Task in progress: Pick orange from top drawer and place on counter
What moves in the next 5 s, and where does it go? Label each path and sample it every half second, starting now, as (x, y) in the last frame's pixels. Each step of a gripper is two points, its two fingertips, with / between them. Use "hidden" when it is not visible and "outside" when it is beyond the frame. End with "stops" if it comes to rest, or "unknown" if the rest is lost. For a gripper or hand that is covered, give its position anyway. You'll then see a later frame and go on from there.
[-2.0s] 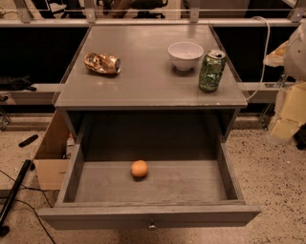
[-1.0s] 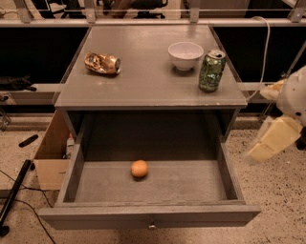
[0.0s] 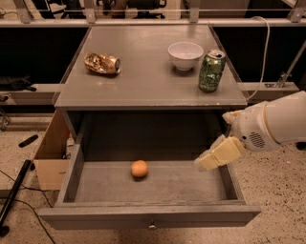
robot gripper: (197, 167)/(223, 116) (180, 173)/(206, 126) (163, 180)/(188, 137) (151, 183)/(177, 141) (143, 183)/(170, 142) (139, 183)/(167, 141) (138, 183)/(166, 142) (135, 183)/(162, 143) (132, 185)/(158, 147) (130, 187)/(155, 151) (129, 186)/(151, 152)

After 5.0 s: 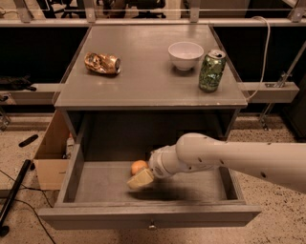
orange: (139, 169) (139, 168) (141, 168) (143, 163) (146, 158) (152, 149) (166, 131) (177, 103) (173, 76) (170, 73) (164, 64)
robot gripper: (129, 186)/(151, 152) (132, 178)/(143, 160) (133, 176)/(140, 163) (135, 172)/(142, 158) (137, 167)/(144, 153) (143, 158)/(151, 143) (156, 140)/(164, 123) (167, 114)/(176, 96) (164, 88)/(172, 69) (162, 84)/(170, 65) (156, 75)/(164, 57)

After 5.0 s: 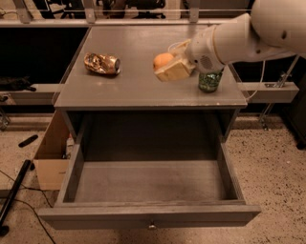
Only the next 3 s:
orange: (164, 64) (156, 62) (151, 66) (150, 69) (150, 71) stops
robot gripper: (156, 75)/(164, 57) (148, 74)/(155, 56) (144, 77)/(151, 60) (143, 79)/(150, 63) (144, 81)/(150, 65) stops

